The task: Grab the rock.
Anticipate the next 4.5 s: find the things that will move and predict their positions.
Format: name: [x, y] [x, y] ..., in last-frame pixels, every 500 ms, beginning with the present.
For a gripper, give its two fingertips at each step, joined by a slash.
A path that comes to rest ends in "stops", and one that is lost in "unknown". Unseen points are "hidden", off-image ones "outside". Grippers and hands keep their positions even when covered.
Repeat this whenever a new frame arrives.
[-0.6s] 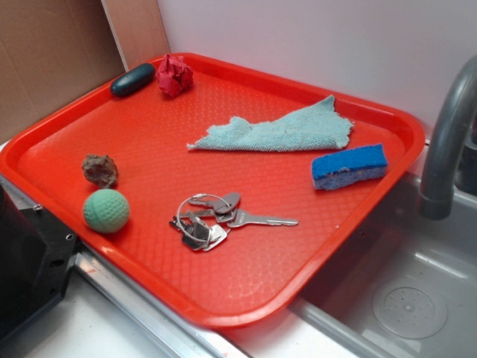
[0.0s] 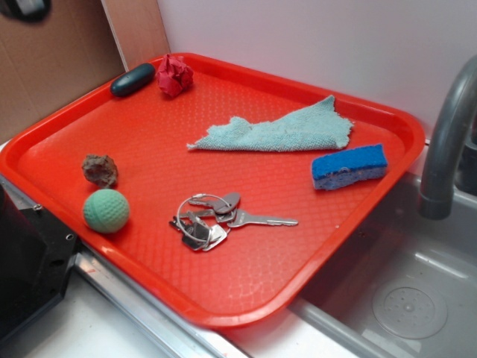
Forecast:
brown rock: [100, 171] [98, 175] [97, 178] [92, 180] [89, 181] [89, 182] [89, 182] [89, 183] [88, 161] [86, 139]
green dimpled ball: [106, 211] [110, 214] [115, 217] [120, 206] [131, 186] [130, 187] [130, 188] [129, 189] [133, 183] [136, 177]
robot's right gripper: outside/[36, 22] [83, 119]/[109, 138] [124, 169]/[141, 201] [106, 174]/[124, 206] [69, 134]/[104, 155] [71, 169]/[102, 192] [76, 181]/[102, 207] [93, 173]/[115, 200] [100, 179]/[117, 201] [84, 124]/[105, 140]

